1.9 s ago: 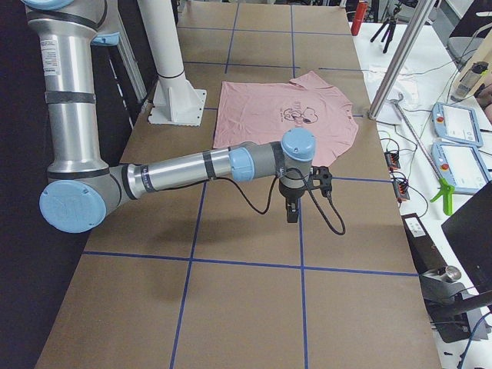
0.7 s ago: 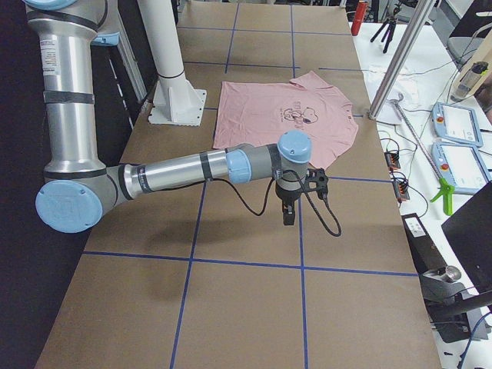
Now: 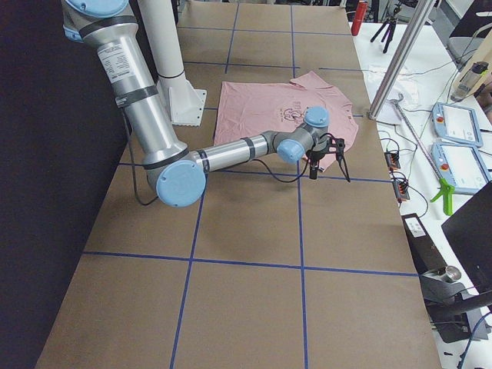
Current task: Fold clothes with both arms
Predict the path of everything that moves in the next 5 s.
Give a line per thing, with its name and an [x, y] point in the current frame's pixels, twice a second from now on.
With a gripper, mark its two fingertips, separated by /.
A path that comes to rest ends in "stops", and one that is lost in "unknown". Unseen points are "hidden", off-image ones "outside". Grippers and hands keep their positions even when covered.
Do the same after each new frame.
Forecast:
robot's left gripper: [283, 3]/[277, 7] [283, 3]/[277, 8] [283, 3]/[278, 7] [284, 3]/[278, 7] [284, 3]/[278, 7] [284, 3]/[278, 7] [284, 3]/[278, 8] [291, 9]/[287, 13] [304, 30]/[301, 34] [307, 61]/[305, 66] [309, 69]/[308, 74]
robot's right gripper: [315, 163]/[313, 180] [325, 158]/[322, 172] [327, 163]/[324, 175] [324, 166]/[322, 175] [323, 168]/[322, 170] [323, 150]/[323, 150] [320, 137]/[320, 137] [327, 135]/[325, 141] [337, 129]/[332, 142] [329, 128]/[325, 143] [325, 133]/[322, 150]

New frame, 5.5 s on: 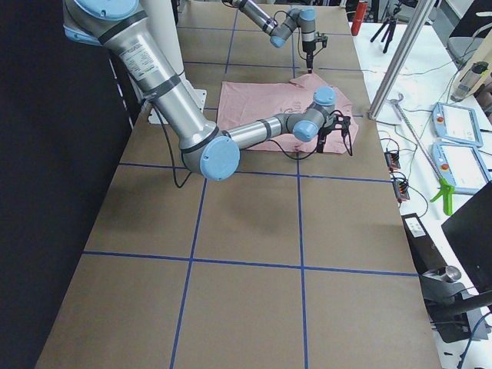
robot's left gripper: [310, 72]/[309, 76] [311, 75]/[311, 77] [316, 80]/[316, 80] [317, 90]/[317, 91] [319, 93]/[320, 95] [304, 87]/[305, 91] [280, 78]/[279, 81] [271, 67]/[270, 69] [269, 65]/[269, 67] stops
robot's right gripper: [324, 136]/[321, 152] [323, 140]/[319, 156] [324, 138]/[320, 154] [322, 138]/[318, 154] [322, 139]/[318, 155] [309, 130]/[304, 148] [271, 123]/[262, 138] [238, 127]/[229, 138] [224, 137]/[214, 147] [219, 142]/[209, 151] [215, 146]/[213, 148]

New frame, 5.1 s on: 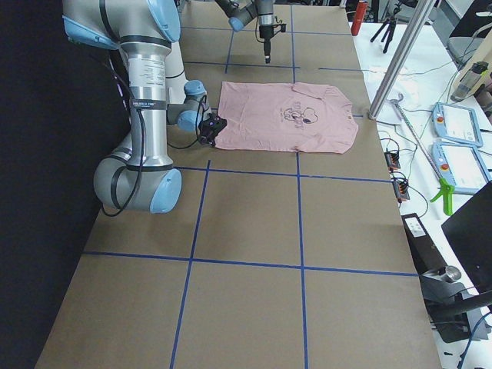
pink T-shirt: [284, 118] [285, 118] [285, 118] [285, 118] [285, 118] [285, 118] [285, 118] [281, 117] [274, 115] [284, 117] [293, 118]
robot's left gripper: [268, 64]/[267, 66] [255, 68]/[255, 71] [230, 78]/[232, 83] [218, 82]/[220, 87] [221, 82]/[223, 87] [222, 83]/[224, 88] [223, 86]/[223, 86] [222, 81]/[222, 81] [217, 71]/[217, 71] [232, 73]/[232, 73] [274, 74]/[274, 74]
robot's right gripper: [214, 146]/[214, 146] [216, 142]/[216, 142] [216, 141]/[216, 141] [216, 140]/[216, 141] [217, 141]/[217, 141] [217, 141]/[217, 141] [217, 141]/[217, 141] [213, 141]/[213, 141] [201, 133]/[201, 133] [224, 130]/[224, 131] [276, 142]/[276, 142]

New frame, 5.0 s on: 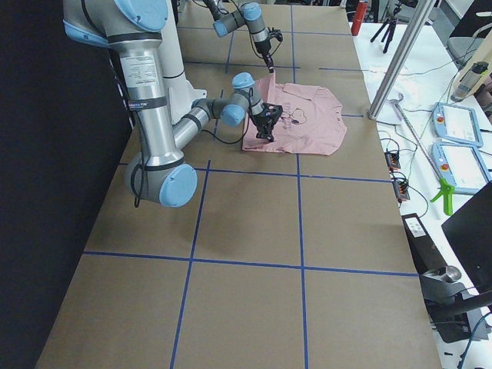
pink T-shirt: [293, 118] [298, 118] [302, 118] stops
robot's left gripper: [270, 75]/[270, 75] [300, 74]/[300, 74] [314, 77]/[314, 77] [317, 81]/[317, 81] [317, 82]/[317, 82] [320, 80]/[321, 81] [312, 68]/[315, 70] [309, 66]/[312, 67] stops
robot's right gripper: [271, 141]/[271, 141] [308, 146]/[308, 146] [321, 148]/[321, 148] [326, 152]/[326, 152] [330, 153]/[329, 153] [333, 144]/[331, 150] [315, 131]/[307, 146] [284, 134]/[274, 147] [279, 143]/[270, 153] [276, 149]/[271, 155] [272, 151]/[272, 152]

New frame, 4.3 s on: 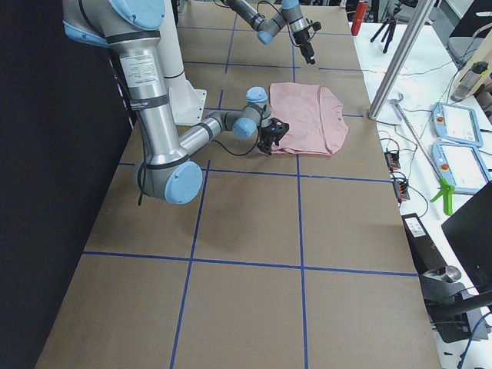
pink T-shirt: [306, 119] [306, 119] [300, 122] [290, 124] [273, 126] [256, 128] [243, 130] stops
robot's left gripper: [308, 66]/[312, 67] [308, 66]/[312, 67] [308, 66]/[313, 66] [308, 64]/[312, 64] [298, 64]/[301, 62] [276, 68]/[280, 67] [256, 75]/[261, 79] [249, 82]/[254, 88] [248, 89]/[253, 95] [251, 91]/[254, 96] [252, 92]/[255, 96]
robot's right gripper: [277, 146]/[270, 155] [275, 150]/[271, 154] [264, 150]/[264, 150] [236, 139]/[236, 139] [198, 123]/[198, 123] [194, 117]/[189, 120] [244, 108]/[229, 120] [267, 120]/[253, 134] [270, 124]/[256, 138] stops

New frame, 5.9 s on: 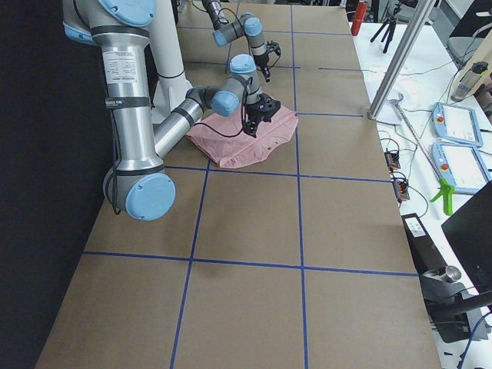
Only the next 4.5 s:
pink T-shirt: [243, 130] [243, 130] [243, 130] [243, 130] [243, 130] [258, 122] [276, 114] [284, 109] [286, 107] [287, 106]
robot's left gripper: [268, 84]/[268, 84] [261, 87]/[262, 90] [256, 89]/[258, 93] [254, 90]/[256, 94] [255, 92]/[255, 92] [264, 85]/[264, 85] [301, 80]/[301, 80] [323, 76]/[323, 76] [304, 60]/[306, 63] [300, 56]/[302, 60]
robot's right gripper: [269, 123]/[255, 137] [269, 123]/[255, 137] [269, 123]/[255, 137] [269, 123]/[255, 137] [269, 123]/[255, 138] [268, 123]/[255, 137] [269, 119]/[256, 134] [272, 112]/[260, 127] [268, 99]/[258, 113] [253, 100]/[246, 113]

